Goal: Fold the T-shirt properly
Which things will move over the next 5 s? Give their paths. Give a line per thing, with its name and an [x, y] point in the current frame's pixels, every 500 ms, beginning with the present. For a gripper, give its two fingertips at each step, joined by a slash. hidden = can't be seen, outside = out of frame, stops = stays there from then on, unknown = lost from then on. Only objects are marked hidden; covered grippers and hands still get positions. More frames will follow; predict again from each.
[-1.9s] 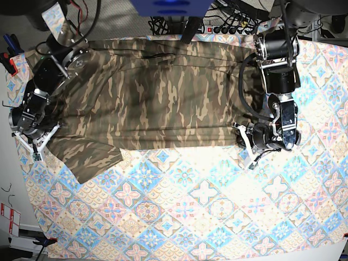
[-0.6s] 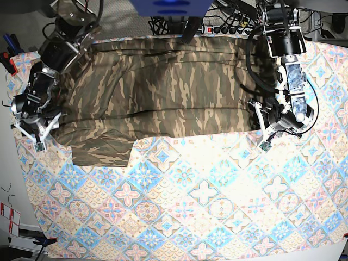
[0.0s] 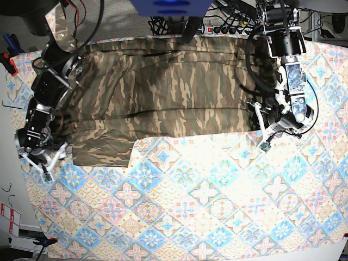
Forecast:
camouflage T-shirt: [153, 91] [153, 91] [153, 91] [153, 92] [153, 93] [153, 93] [153, 92] [154, 91] [154, 90] [157, 82] [160, 74]
robot's left gripper: [257, 120]/[256, 119] [258, 120]/[256, 119] [258, 120]/[256, 119] [258, 120]/[256, 119] [258, 120]/[256, 119] [258, 120]/[256, 119] [259, 121]/[257, 120] [259, 120]/[258, 119] [257, 119]/[256, 119] [255, 104]/[255, 104] [266, 91]/[265, 90]
robot's right gripper: [63, 149]/[50, 153] [85, 143]/[73, 146] [93, 139]/[81, 143] [90, 141]/[89, 141] [73, 146]/[63, 148] [76, 142]/[60, 144] [86, 141]/[71, 142] [90, 140]/[89, 140] [61, 134]/[61, 135] [42, 123]/[41, 123] [25, 89]/[25, 89]

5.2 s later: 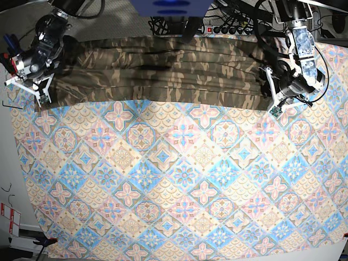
camouflage T-shirt: [160, 72] [162, 69] [163, 68] [163, 69] [163, 69] [163, 69] [163, 69] [163, 69] [164, 69] [166, 75] [167, 87]
robot's left gripper: [271, 89]/[270, 89] [275, 81]/[274, 81] [280, 83]/[271, 77] [282, 94]/[272, 88] [296, 97]/[279, 89] [280, 75]/[263, 69] [278, 64]/[263, 61] [259, 79]/[246, 78] [239, 81]/[237, 81] [241, 104]/[239, 103] [248, 134]/[246, 134]
robot's right gripper: [31, 72]/[30, 72] [47, 56]/[47, 57] [47, 53]/[38, 57] [28, 79]/[17, 84] [29, 83]/[19, 88] [32, 82]/[17, 89] [32, 82]/[17, 89] [32, 82]/[17, 89] [32, 82]/[17, 89] [31, 90]/[15, 96] [31, 90]/[16, 97]

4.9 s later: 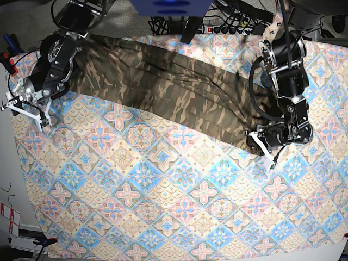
camouflage T-shirt: [167, 89] [166, 80] [153, 77] [136, 74] [131, 73] [130, 73] [128, 72] [129, 74] stops
robot's left gripper: [248, 134]/[246, 134] [250, 116]/[248, 115] [242, 135]/[240, 133] [177, 113]/[175, 110] [141, 82]/[140, 79] [129, 89]/[128, 86] [119, 91]/[115, 74] [93, 109]/[88, 85] [165, 112]/[165, 112] [166, 102]/[166, 102] [170, 99]/[169, 99]
robot's right gripper: [31, 90]/[16, 97] [31, 90]/[16, 96] [35, 89]/[19, 96] [35, 89]/[19, 95] [37, 87]/[22, 94] [36, 87]/[21, 93] [36, 87]/[21, 93] [40, 84]/[25, 91] [40, 84]/[25, 91] [40, 83]/[25, 90] [42, 87]/[27, 94]

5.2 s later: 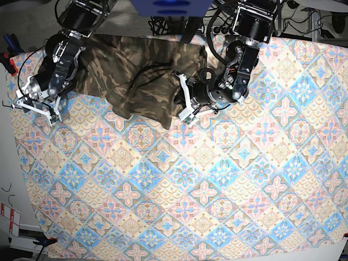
camouflage T-shirt: [130, 74] [128, 72] [127, 72] [127, 72] [127, 72] [128, 76] [132, 95] [136, 114] [149, 124] stops
robot's left gripper: [160, 94]/[160, 94] [123, 62]/[123, 62] [136, 78]/[136, 78] [169, 87]/[155, 72] [183, 87]/[170, 76] [173, 85]/[160, 76] [158, 88]/[157, 87] [182, 121]/[181, 121] [194, 115]/[193, 115] [192, 115]/[191, 115] [189, 108]/[188, 108]
robot's right gripper: [42, 87]/[27, 94] [38, 84]/[23, 91] [38, 85]/[23, 92] [39, 85]/[24, 92] [39, 81]/[24, 87] [40, 82]/[25, 89] [39, 81]/[24, 88] [42, 82]/[27, 88] [104, 111]/[103, 113] [175, 125]/[174, 127] [185, 110]/[185, 112]

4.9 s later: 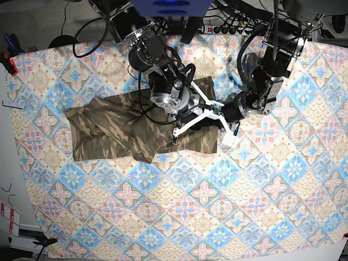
camouflage T-shirt: [147, 122] [147, 122] [148, 121] [148, 121] [148, 121] [148, 121] [148, 121] [148, 121] [149, 121] [148, 121] [141, 126]
robot's left gripper: [189, 109]/[188, 109] [189, 108]/[188, 108] [190, 108]/[189, 108] [192, 108]/[191, 107] [192, 107]/[191, 107] [192, 107]/[191, 107] [192, 107]/[191, 107] [192, 107]/[191, 107] [192, 107]/[191, 106] [182, 102]/[181, 102] [158, 116]/[157, 116]
robot's right gripper: [186, 110]/[186, 112] [182, 133]/[182, 135] [145, 121]/[145, 123] [111, 108]/[110, 109] [69, 137]/[57, 147] [68, 126]/[51, 129] [87, 123]/[72, 123] [93, 121]/[78, 123] [111, 124]/[100, 127] [97, 130]/[96, 130] [81, 145]/[79, 145]

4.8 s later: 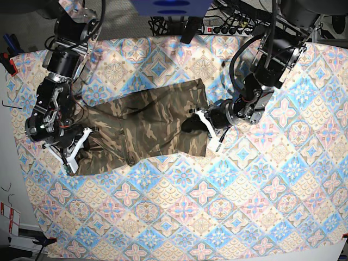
camouflage T-shirt: [139, 127] [143, 125] [160, 121] [169, 119] [171, 117] [171, 117] [172, 117] [178, 115] [187, 112] [193, 109] [197, 107]
robot's left gripper: [166, 110]/[165, 110] [163, 111]/[158, 109] [165, 110]/[155, 105] [172, 107]/[163, 105] [177, 103]/[166, 100] [186, 96]/[174, 92] [196, 91]/[185, 85] [227, 99]/[216, 92] [238, 108]/[226, 96] [237, 124]/[224, 109] [210, 110]/[201, 87]
robot's right gripper: [85, 139]/[84, 139] [102, 137]/[101, 138] [165, 111]/[164, 113] [178, 92]/[178, 94] [177, 90]/[176, 91] [176, 86]/[176, 88] [177, 89]/[176, 91] [202, 81]/[202, 83] [204, 79]/[204, 88] [217, 113]/[215, 123] [174, 89]/[173, 94]

